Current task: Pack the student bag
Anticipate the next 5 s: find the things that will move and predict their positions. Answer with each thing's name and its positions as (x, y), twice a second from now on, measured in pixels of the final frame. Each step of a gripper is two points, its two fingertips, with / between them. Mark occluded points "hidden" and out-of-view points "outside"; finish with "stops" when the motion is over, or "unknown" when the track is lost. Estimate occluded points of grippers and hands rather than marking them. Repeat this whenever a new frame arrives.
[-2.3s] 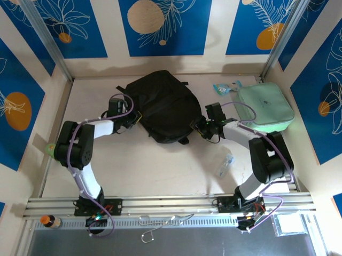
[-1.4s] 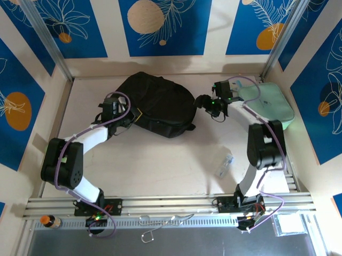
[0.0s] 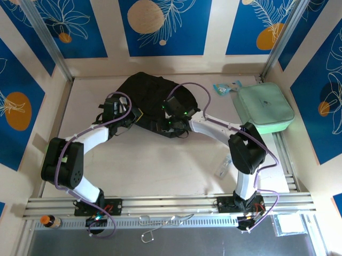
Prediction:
black backpack: (154, 105) (154, 105) (154, 105) (153, 106) (152, 105) (147, 100) (144, 101) (142, 102) (141, 103) (141, 103) (150, 103)
robot's left gripper: (142, 114)/(142, 113) (142, 114)/(142, 114) (139, 119)/(139, 118) (137, 122)/(137, 122) (137, 120)/(137, 120) (122, 120)/(128, 114) (127, 136)/(132, 126) (137, 132)/(139, 126) (137, 131)/(138, 130) (137, 131)/(137, 131) (135, 125)/(136, 124)
robot's right gripper: (161, 127)/(167, 127) (162, 126)/(165, 126) (174, 130)/(174, 130) (185, 131)/(186, 131) (189, 125)/(190, 125) (172, 122)/(173, 122) (150, 130)/(150, 130) (144, 134)/(144, 134) (155, 134)/(155, 134) (171, 128)/(171, 128) (169, 139)/(169, 139)

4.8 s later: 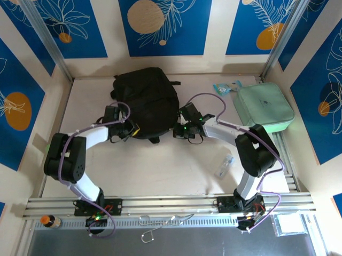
black backpack: (146, 103) (156, 101) (156, 101) (156, 101) (156, 101) (155, 102) (153, 108) (151, 111) (151, 112) (151, 113) (158, 127)
robot's left gripper: (138, 130)/(138, 130) (119, 122)/(127, 116) (127, 134)/(135, 125) (138, 133)/(142, 127) (139, 130)/(140, 130) (140, 132)/(140, 132) (140, 142)/(140, 141) (132, 145)/(140, 143) (139, 129)/(149, 127) (143, 138)/(150, 136) (144, 150)/(153, 148)
robot's right gripper: (176, 135)/(176, 135) (156, 138)/(156, 138) (157, 138)/(157, 138) (159, 136)/(159, 136) (170, 129)/(170, 129) (180, 121)/(180, 121) (185, 120)/(185, 120) (183, 115)/(191, 117) (168, 113)/(177, 115) (164, 122)/(172, 124) (172, 140)/(180, 141)

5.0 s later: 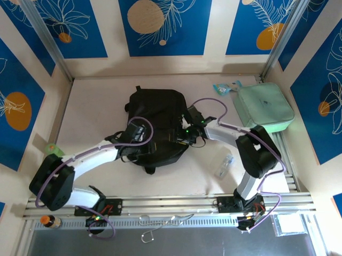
robot's left gripper: (144, 149)/(153, 148) (160, 115)/(172, 116) (166, 116)/(175, 119) (168, 116)/(173, 118) (168, 116)/(172, 117) (167, 117)/(173, 120) (168, 119)/(170, 119) (168, 115)/(168, 115) (162, 115)/(162, 115) (135, 118)/(135, 118) (126, 123)/(132, 123)
robot's right gripper: (172, 139)/(180, 141) (186, 107)/(197, 113) (192, 114)/(203, 121) (192, 115)/(202, 122) (191, 115)/(202, 122) (190, 116)/(200, 123) (189, 119)/(199, 125) (189, 120)/(199, 127) (187, 126)/(195, 129) (188, 123)/(195, 126) (186, 114)/(197, 117)

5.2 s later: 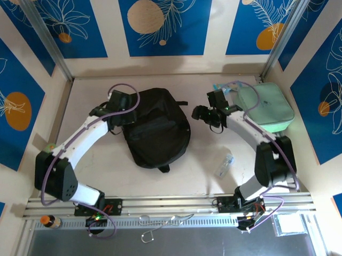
small clear plastic case: (225, 166) (225, 166) (225, 166) (220, 162) (211, 140) (211, 140) (210, 138) (193, 130) (177, 124) (173, 123) (169, 114)
robot's left gripper: (117, 118)/(130, 116) (111, 114)/(130, 109) (114, 113)/(133, 109) (116, 114)/(135, 110) (118, 115)/(137, 111) (120, 116)/(138, 113) (124, 116)/(141, 112) (148, 114)/(161, 109) (166, 118)/(174, 113) (169, 116)/(173, 114) (164, 109)/(166, 108)
robot's right gripper: (197, 115)/(210, 120) (217, 145)/(234, 155) (219, 155)/(233, 166) (218, 153)/(226, 158) (207, 133)/(219, 138) (205, 143)/(215, 146) (207, 143)/(214, 146) (191, 132)/(198, 133) (172, 129)/(178, 129) (170, 129)/(176, 128) (170, 119)/(180, 121)

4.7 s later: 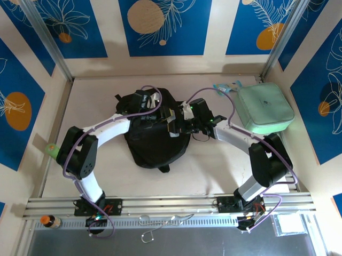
black backpack: (155, 127) (155, 127) (155, 127) (155, 127) (155, 127) (155, 127) (157, 126) (160, 122) stops
small clear plastic case: (173, 123) (166, 108) (166, 105) (165, 103) (166, 103) (174, 104) (190, 106) (196, 108) (196, 110) (190, 112) (181, 115)
robot's left gripper: (170, 116)/(171, 115) (160, 101)/(162, 99) (159, 96)/(160, 94) (159, 96)/(160, 94) (159, 94)/(159, 92) (143, 113)/(150, 106) (167, 138)/(177, 135) (186, 126)/(196, 124) (156, 111)/(168, 109) (155, 122)/(163, 121) (161, 124)/(164, 124)
robot's right gripper: (169, 128)/(177, 128) (169, 112)/(176, 116) (168, 106)/(170, 110) (168, 107)/(170, 110) (168, 106)/(169, 108) (176, 109)/(177, 110) (193, 108)/(195, 110) (201, 109)/(203, 111) (201, 113)/(203, 115) (191, 114)/(193, 116) (178, 115)/(180, 117)

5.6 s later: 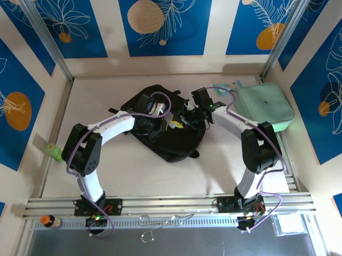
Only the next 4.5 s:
small clear plastic case: (169, 118) (172, 122) (174, 124) (174, 125) (172, 122) (166, 121) (164, 118) (163, 118) (162, 117) hidden
robot's left gripper: (164, 128)/(166, 128) (160, 125)/(163, 125) (156, 119)/(163, 119) (147, 120)/(152, 119) (146, 120)/(151, 119) (145, 120)/(150, 119) (139, 114)/(148, 112) (122, 119)/(138, 113) (121, 120)/(137, 113) (124, 122)/(139, 115)
robot's right gripper: (172, 122)/(174, 123) (177, 128)/(179, 130) (177, 127)/(179, 129) (178, 129)/(180, 130) (174, 125)/(177, 127) (167, 124)/(169, 126) (166, 119)/(170, 123) (171, 122)/(175, 125) (165, 120)/(166, 120) (161, 117)/(164, 118)

